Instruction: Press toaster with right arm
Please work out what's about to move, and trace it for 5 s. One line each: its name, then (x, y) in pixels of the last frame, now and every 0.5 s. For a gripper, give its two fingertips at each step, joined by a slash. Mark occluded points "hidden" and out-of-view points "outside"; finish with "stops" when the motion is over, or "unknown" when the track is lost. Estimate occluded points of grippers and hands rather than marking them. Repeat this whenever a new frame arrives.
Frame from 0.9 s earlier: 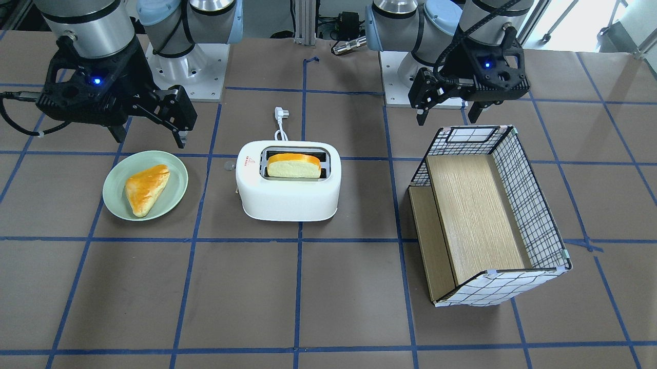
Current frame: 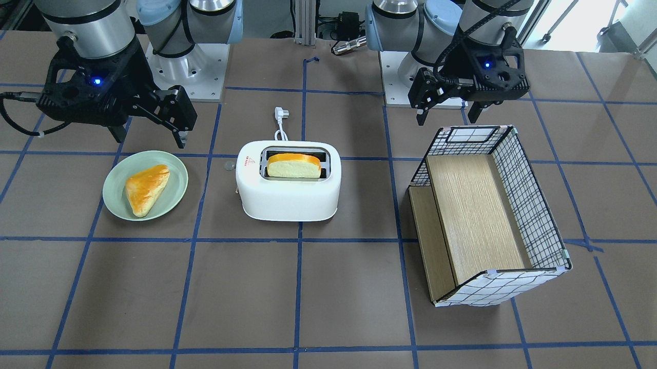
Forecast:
robot's right gripper: (181, 145)/(126, 140) (181, 146)/(125, 140) (174, 148)/(138, 145) (159, 147)/(158, 147) (185, 148)/(184, 148) (208, 145)/(208, 145) (214, 151)/(214, 151) (222, 155)/(222, 155) (227, 158)/(227, 158) (230, 161)/(230, 162) (232, 168)/(231, 168)

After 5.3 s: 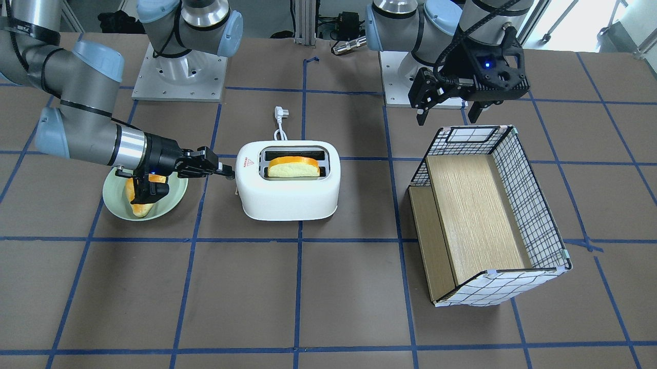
robot's right gripper: (232, 171)/(231, 172) (232, 175)/(232, 175) (233, 176)/(233, 176) (233, 177)/(233, 177) (233, 177)/(233, 177) (228, 178)/(227, 178) (216, 180)/(216, 180) (183, 176)/(183, 176) (155, 157)/(154, 157) (169, 144)/(169, 144) (170, 150)/(168, 150)

